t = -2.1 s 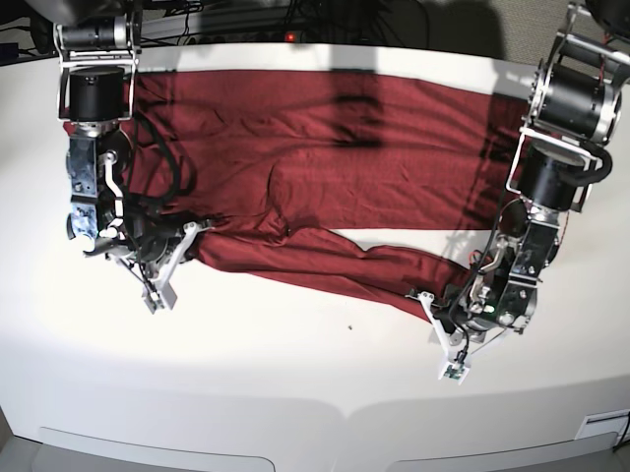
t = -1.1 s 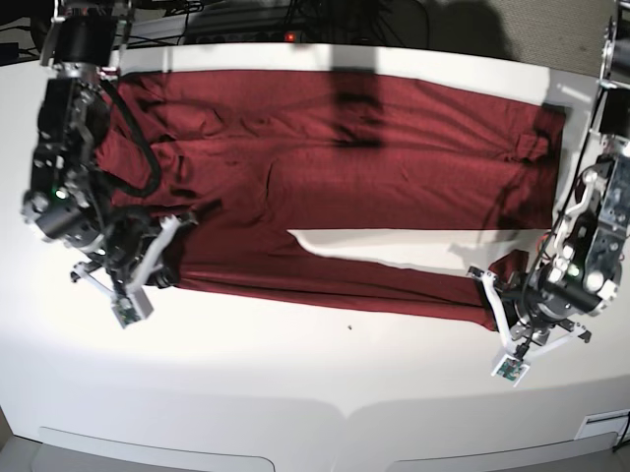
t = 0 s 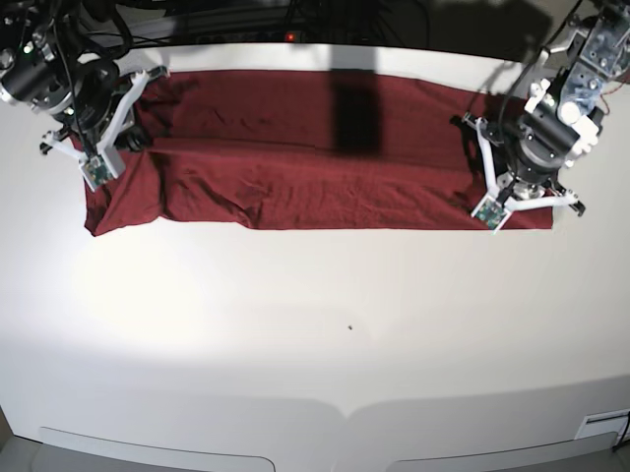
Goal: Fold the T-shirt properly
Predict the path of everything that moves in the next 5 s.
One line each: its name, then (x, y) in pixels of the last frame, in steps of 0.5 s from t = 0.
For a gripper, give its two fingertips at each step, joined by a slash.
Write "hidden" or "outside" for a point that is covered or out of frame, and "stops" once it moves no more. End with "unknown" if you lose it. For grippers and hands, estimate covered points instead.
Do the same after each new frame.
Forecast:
dark red T-shirt: (313, 151) (313, 150) (315, 150) (315, 150) (315, 151) (319, 161) (325, 199) (324, 206) stops
robot's left gripper: (500, 195)/(498, 194) (501, 186)/(500, 185) (504, 187)/(502, 186) (520, 197)/(492, 174) (530, 211)/(501, 192) (488, 206)/(459, 192) (498, 224)/(470, 210) (506, 282)/(476, 269) (527, 323)/(489, 306) (577, 307)/(539, 289) (601, 303)/(566, 293)
robot's right gripper: (147, 157)/(146, 157) (148, 124)/(148, 125) (147, 141)/(147, 141) (161, 162)/(143, 171) (164, 168)/(146, 177) (200, 213)/(184, 216) (219, 262)/(203, 263) (216, 287)/(200, 289) (219, 295)/(202, 297) (220, 298)/(204, 299) (204, 263)/(186, 270)

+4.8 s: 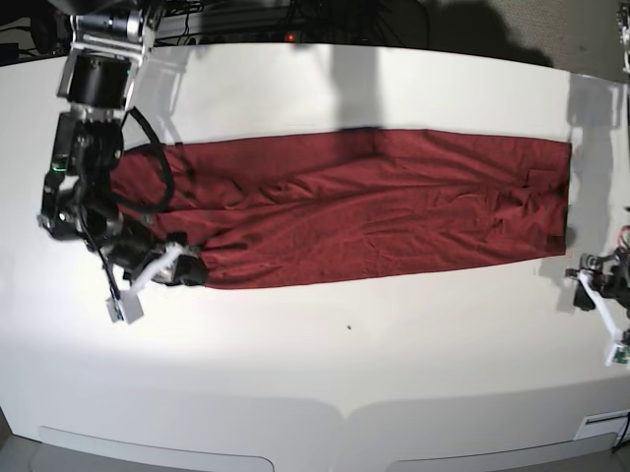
dark red T-shirt: (324, 206) (324, 206) (324, 206) (324, 206) (323, 206) (323, 206) (321, 206) (318, 206) (304, 207) (281, 208) (257, 210)
robot's left gripper: (616, 309)/(577, 297) (575, 224)/(548, 220) (563, 204)/(542, 209) (544, 196)/(525, 200) (531, 198)/(517, 205) (531, 199)/(517, 207) (527, 200)/(526, 200) (524, 210)/(523, 211) (505, 212)/(504, 213) (447, 250)/(446, 250) (354, 244)/(354, 245)
robot's right gripper: (208, 291)/(192, 294) (210, 212)/(190, 224) (211, 179)/(191, 193) (212, 179)/(192, 192) (211, 177)/(191, 191) (211, 176)/(191, 190) (211, 175)/(191, 189) (224, 196)/(208, 205) (226, 201)/(209, 211) (245, 249)/(228, 257) (268, 260)/(251, 268)

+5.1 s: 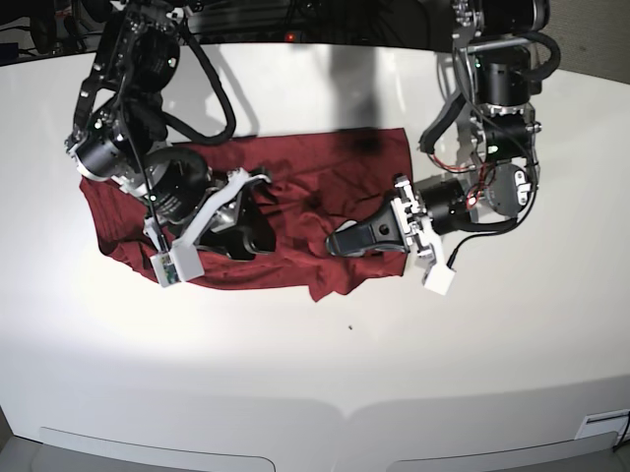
robot's left gripper: (341, 245)/(340, 246) (318, 244)/(314, 247) (305, 275)/(300, 275) (361, 237)/(350, 235) (360, 214)/(349, 212) stops
robot's right gripper: (271, 259)/(254, 267) (272, 258)/(256, 266) (270, 276)/(253, 285) (324, 286)/(302, 296) (347, 256)/(333, 266) (341, 274)/(340, 275) (258, 303)/(257, 303) (246, 301)/(227, 307) (190, 317)/(168, 321) (126, 250)/(92, 254) (120, 240)/(87, 238)

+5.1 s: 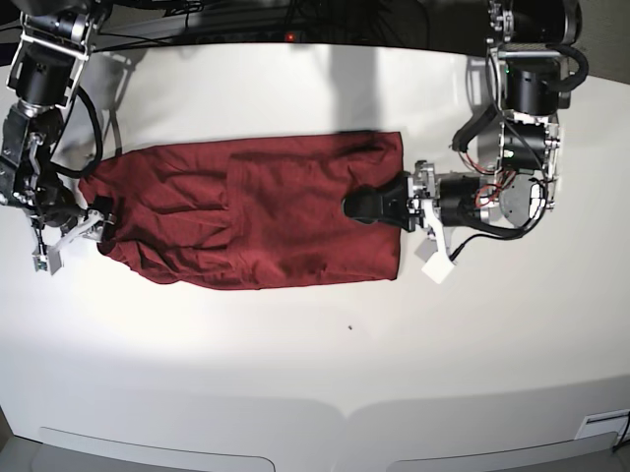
dark red T-shirt: (246, 211) (268, 211) (289, 211) (322, 214) (373, 222) stops
robot's left gripper: (362, 209)/(351, 207) (362, 209)/(351, 207) (362, 209)/(351, 207) (367, 200)/(354, 197) (434, 209)/(418, 206) (436, 203)/(421, 199) (469, 227)/(453, 218) (460, 231)/(445, 224) (382, 270)/(363, 255) (330, 250)/(306, 233) (354, 245)/(332, 227)
robot's right gripper: (119, 238)/(86, 236) (165, 232)/(138, 227) (176, 247)/(174, 247) (271, 284)/(269, 284) (384, 286)/(382, 286) (410, 300)/(409, 301) (458, 323)/(447, 327) (409, 346)/(388, 358) (207, 278)/(187, 292) (76, 259)/(54, 262) (80, 263)/(58, 266)

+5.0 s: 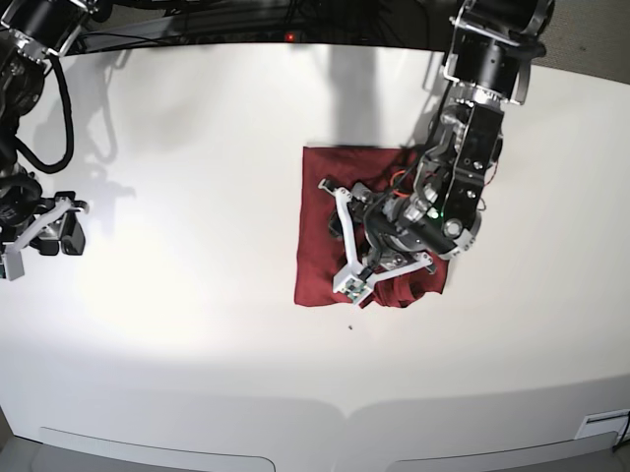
dark red T-shirt: (376, 225) (377, 225) (380, 224) (380, 224) (379, 223) (378, 220) (372, 197) (366, 163) (361, 157) (356, 162) (365, 183)
robot's left gripper: (354, 245)/(332, 227) (342, 247)/(340, 247) (421, 220)/(420, 219) (454, 203)/(452, 201) (470, 203)/(443, 186) (445, 184)/(418, 168) (465, 209)/(438, 191) (460, 215)/(433, 197) (469, 247)/(443, 230) (454, 185)/(426, 170) (463, 208)/(439, 194)
robot's right gripper: (80, 263)/(58, 266) (80, 263)/(58, 266) (82, 263)/(61, 266) (124, 263)/(102, 269) (298, 333)/(276, 347) (348, 291)/(328, 300) (321, 211)/(306, 225) (315, 144)/(298, 160) (289, 178)/(269, 192) (292, 256)/(270, 271) (291, 271)/(269, 287)

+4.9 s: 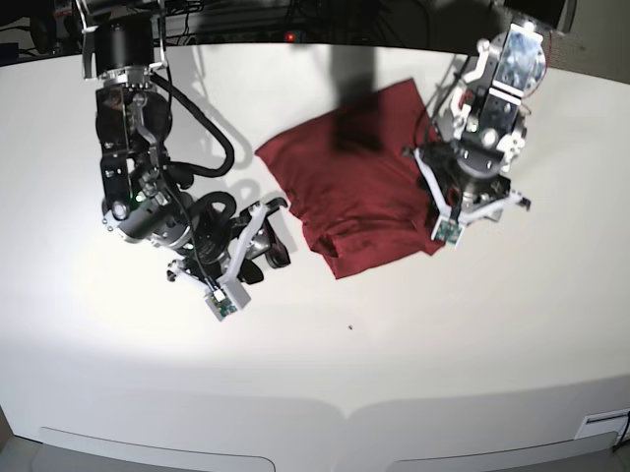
dark red T-shirt: (360, 179) (383, 198) (383, 198) (397, 216) (421, 248) stops
robot's left gripper: (455, 192)/(431, 179) (471, 251)/(447, 238) (437, 285)/(406, 268) (428, 185)/(403, 171) (472, 220)/(448, 206) (474, 285)/(434, 266) (409, 358)/(363, 341) (424, 300)/(384, 289) (443, 286)/(404, 281) (447, 300)/(407, 295) (429, 325)/(387, 317)
robot's right gripper: (291, 269)/(269, 285) (290, 268)/(268, 284) (283, 267)/(261, 283) (283, 252)/(261, 268) (282, 252)/(261, 268) (281, 249)/(260, 266) (280, 248)/(259, 264) (279, 241)/(257, 257) stops

